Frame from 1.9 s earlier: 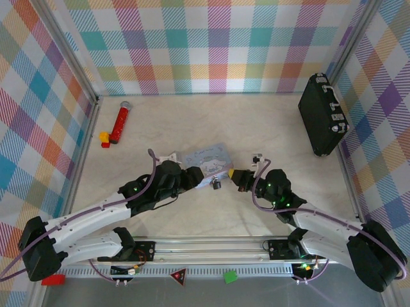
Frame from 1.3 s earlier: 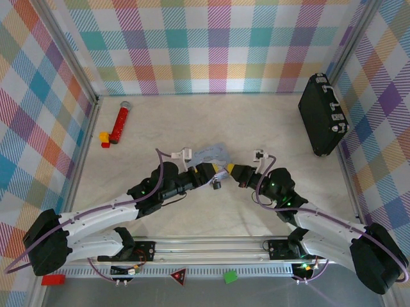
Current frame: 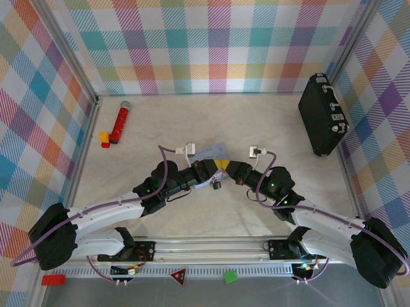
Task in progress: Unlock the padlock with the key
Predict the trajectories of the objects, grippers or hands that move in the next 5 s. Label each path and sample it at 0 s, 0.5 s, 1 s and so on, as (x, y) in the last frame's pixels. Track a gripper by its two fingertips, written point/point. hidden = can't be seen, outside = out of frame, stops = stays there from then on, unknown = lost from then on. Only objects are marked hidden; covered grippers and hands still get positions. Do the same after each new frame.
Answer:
small metal key: (222, 168) (217, 166) (215, 159) (214, 157) (212, 155) (211, 154) (212, 155) (223, 159) (235, 162) (237, 164) (236, 166)
robot's left gripper: (219, 163)/(220, 162) (215, 160)/(215, 160) (212, 151)/(212, 151) (211, 148)/(211, 148) (210, 147)/(210, 147) (208, 147)/(208, 147) (208, 146)/(208, 146) (198, 156)/(206, 152) (207, 188)/(221, 189) (199, 182)/(216, 181) (200, 179)/(215, 178)
robot's right gripper: (222, 162)/(222, 162) (223, 158)/(224, 158) (216, 156)/(218, 157) (217, 154)/(217, 155) (214, 156)/(215, 157) (213, 156)/(213, 157) (213, 157)/(213, 157) (224, 158)/(224, 158) (238, 166)/(238, 166) (239, 170)/(239, 170) (238, 169)/(238, 169)

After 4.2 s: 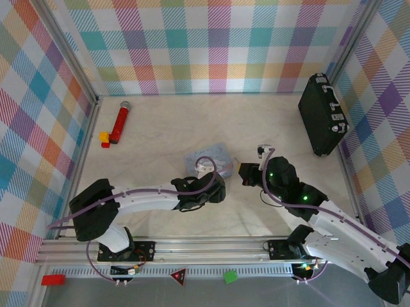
light blue tin box: (209, 165) (209, 162) (208, 159) stops
small metal key: (238, 162) (237, 165) (235, 167) (234, 169) (233, 171) (236, 170) (229, 180) (223, 180) (220, 179) stops
robot's left gripper: (207, 189)/(220, 190) (199, 177)/(216, 176) (199, 179)/(215, 177) (203, 176)/(214, 173) (208, 174)/(213, 173) (209, 174)/(211, 174) (206, 174)/(208, 173) (208, 174)/(209, 173) (212, 169)/(213, 167) stops
robot's right gripper: (239, 165)/(239, 165) (239, 169)/(239, 169) (236, 169)/(236, 169) (235, 170)/(235, 170) (234, 171)/(234, 171) (234, 173)/(234, 173) (232, 185)/(232, 185) (221, 181)/(221, 181) (219, 181)/(219, 181) (219, 181)/(219, 181) (221, 177)/(221, 177)

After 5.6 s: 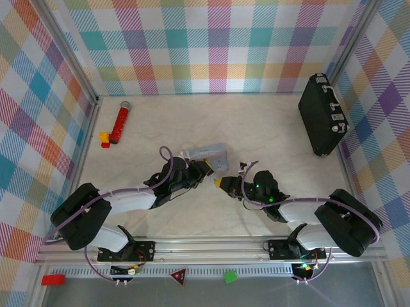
robot's left gripper: (210, 168)/(211, 166) (209, 169)/(210, 168) (208, 169)/(209, 168) (209, 170)/(210, 168) (210, 170)/(211, 169) (209, 170)/(210, 168) (211, 169)/(212, 168) (212, 170)/(213, 168) (216, 169)/(217, 168) (216, 169)/(217, 168) (219, 166)/(220, 165)
robot's right gripper: (216, 182)/(216, 182) (216, 182)/(216, 182) (215, 181)/(215, 181) (216, 180)/(216, 180) (216, 181)/(216, 181) (216, 180)/(216, 180) (217, 178)/(217, 178) (217, 179)/(217, 179) (220, 179)/(220, 179) (221, 177)/(221, 177) (223, 175)/(223, 175)

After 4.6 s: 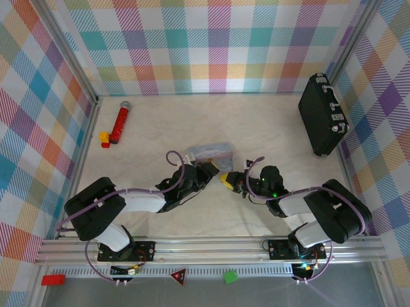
robot's left gripper: (216, 169)/(217, 167) (219, 166)/(220, 165) (218, 169)/(219, 167) (221, 175)/(223, 173) (215, 175)/(219, 170) (210, 174)/(214, 169) (210, 171)/(211, 169) (210, 169)/(211, 168) (211, 171)/(212, 170) stops

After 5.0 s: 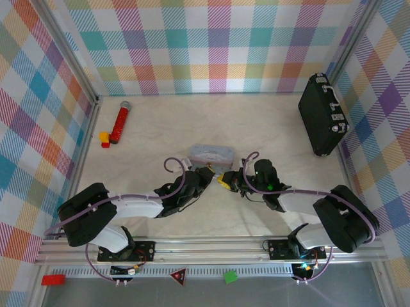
small dark padlock: (210, 170) (209, 170) (210, 170) (210, 171) (210, 171) (209, 172) (209, 171) (208, 171) (211, 174) (214, 178) (217, 181)
robot's left gripper: (211, 173)/(212, 172) (210, 173)/(211, 171) (211, 172)/(212, 170) (214, 173)/(215, 172) (214, 174)/(215, 172) (211, 175)/(213, 173) (210, 174)/(211, 173) (209, 172)/(210, 171) (210, 172)/(210, 170) (218, 178)/(219, 177) (217, 188)/(221, 181)
robot's right gripper: (219, 178)/(219, 178) (219, 176)/(219, 177) (219, 175)/(220, 176) (222, 174)/(222, 174) (220, 176)/(220, 176) (217, 178)/(217, 178) (215, 178)/(215, 178) (214, 176)/(214, 176) (214, 176)/(214, 176) (221, 183)/(221, 183) (221, 187)/(221, 187)

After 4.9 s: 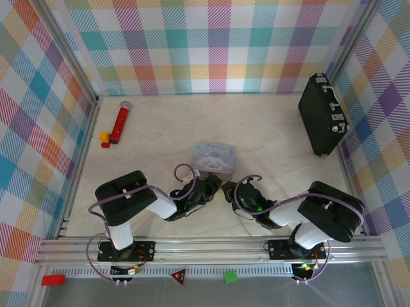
small dark padlock: (217, 181) hidden hidden hidden hidden hidden hidden (219, 179) (220, 178) (219, 174) (219, 173)
small metal key: (221, 184) (222, 186) (224, 188) (225, 190) (225, 190) (226, 190) (226, 189) (227, 185) (229, 177) (228, 176) (225, 177)
robot's left gripper: (219, 186)/(222, 180) (214, 184)/(220, 176) (200, 177)/(210, 172) (204, 178)/(215, 179) (204, 182)/(214, 182) (210, 180)/(212, 180) (214, 180)/(216, 180) (219, 178)/(220, 177) (219, 176)/(220, 175) (217, 171)/(218, 170) (217, 171)/(218, 170)
robot's right gripper: (221, 186)/(221, 186) (220, 189)/(220, 189) (226, 189)/(226, 189) (228, 188)/(228, 188) (228, 188)/(228, 188) (230, 188)/(230, 188) (231, 189)/(231, 189) (230, 183)/(230, 183) (232, 174)/(232, 174) (230, 175)/(230, 175) (228, 176)/(228, 176)

